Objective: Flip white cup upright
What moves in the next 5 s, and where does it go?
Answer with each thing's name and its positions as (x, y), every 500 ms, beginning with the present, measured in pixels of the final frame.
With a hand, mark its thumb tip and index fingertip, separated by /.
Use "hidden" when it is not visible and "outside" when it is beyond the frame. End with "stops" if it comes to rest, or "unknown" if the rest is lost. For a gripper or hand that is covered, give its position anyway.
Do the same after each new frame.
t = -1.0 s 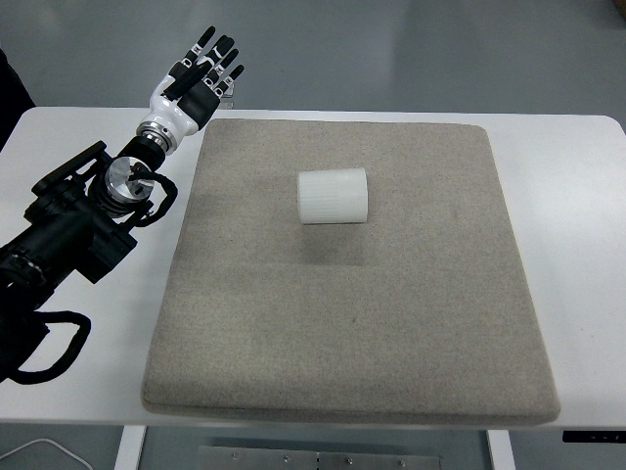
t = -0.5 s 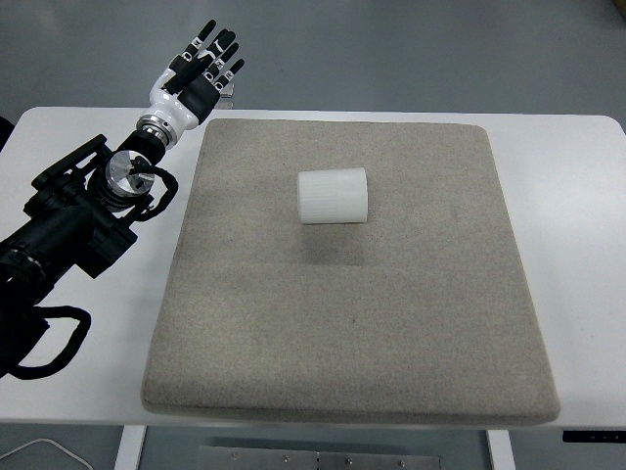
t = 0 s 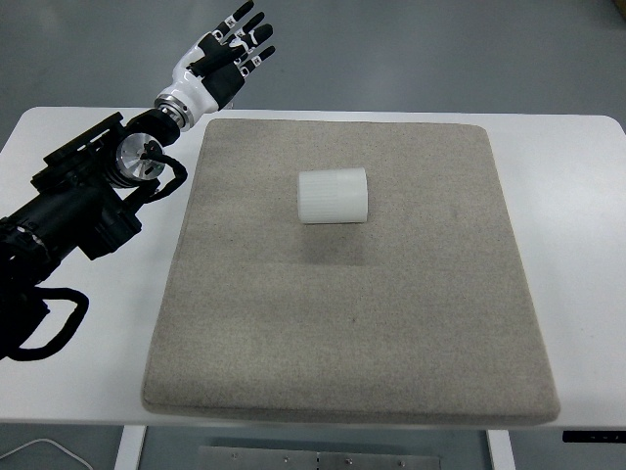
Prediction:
white cup: (333, 196) (333, 196) (333, 196) (333, 196) (331, 198) (330, 200) (328, 178) (324, 141) (313, 95) (276, 59) (222, 63)
black and white robot hand: (270, 27)/(251, 3) (363, 97)/(363, 32) (342, 169)/(364, 106) (337, 212)/(368, 153) (338, 228)/(371, 171) (336, 232)/(369, 178) (335, 207)/(364, 153) (337, 166)/(357, 111) (324, 120)/(339, 56) (281, 80)/(290, 6) (223, 85)/(230, 4)

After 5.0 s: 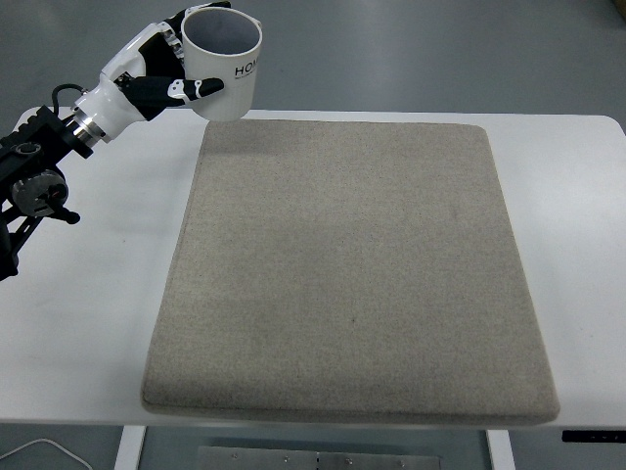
white cup: (222, 63) (185, 91) (212, 128) (238, 164) (254, 188) (254, 189) (248, 195) stops
black and white robot hand: (223, 85)/(230, 4) (189, 108)/(190, 38) (215, 145)/(220, 79) (240, 182)/(250, 119) (256, 205)/(268, 144) (260, 203)/(269, 138) (261, 191)/(268, 118) (254, 154)/(256, 81) (240, 105)/(229, 35) (233, 73)/(210, 18) (230, 68)/(203, 38)

